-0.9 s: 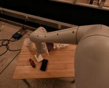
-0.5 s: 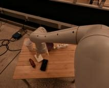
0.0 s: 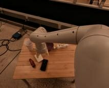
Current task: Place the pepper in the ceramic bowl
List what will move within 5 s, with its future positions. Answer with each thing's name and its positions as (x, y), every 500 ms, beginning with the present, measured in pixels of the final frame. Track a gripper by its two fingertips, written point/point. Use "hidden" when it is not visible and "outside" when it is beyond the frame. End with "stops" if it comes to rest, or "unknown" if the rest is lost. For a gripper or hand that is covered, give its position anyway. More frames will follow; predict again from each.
red pepper: (32, 63) (32, 63) (32, 63) (32, 63) (32, 63) (32, 63) (32, 63) (32, 63) (32, 63) (32, 63) (32, 60)
robot's right gripper: (38, 58)/(48, 57) (38, 58)/(48, 57) (38, 58)/(48, 57) (38, 58)/(48, 57) (36, 59)/(46, 56) (30, 62)/(40, 57) (30, 64)/(39, 59) (28, 66)/(37, 61) (28, 67)/(36, 62) (29, 66)/(34, 63) (31, 62)/(32, 62)

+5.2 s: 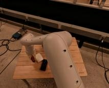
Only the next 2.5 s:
red pepper: (33, 58) (37, 54) (41, 49) (45, 46) hidden hidden
robot's right gripper: (32, 59)/(32, 59) (37, 52)/(38, 52) (42, 48)/(42, 48) (45, 45)/(45, 45) (46, 45)/(49, 44) (43, 45)/(52, 43)

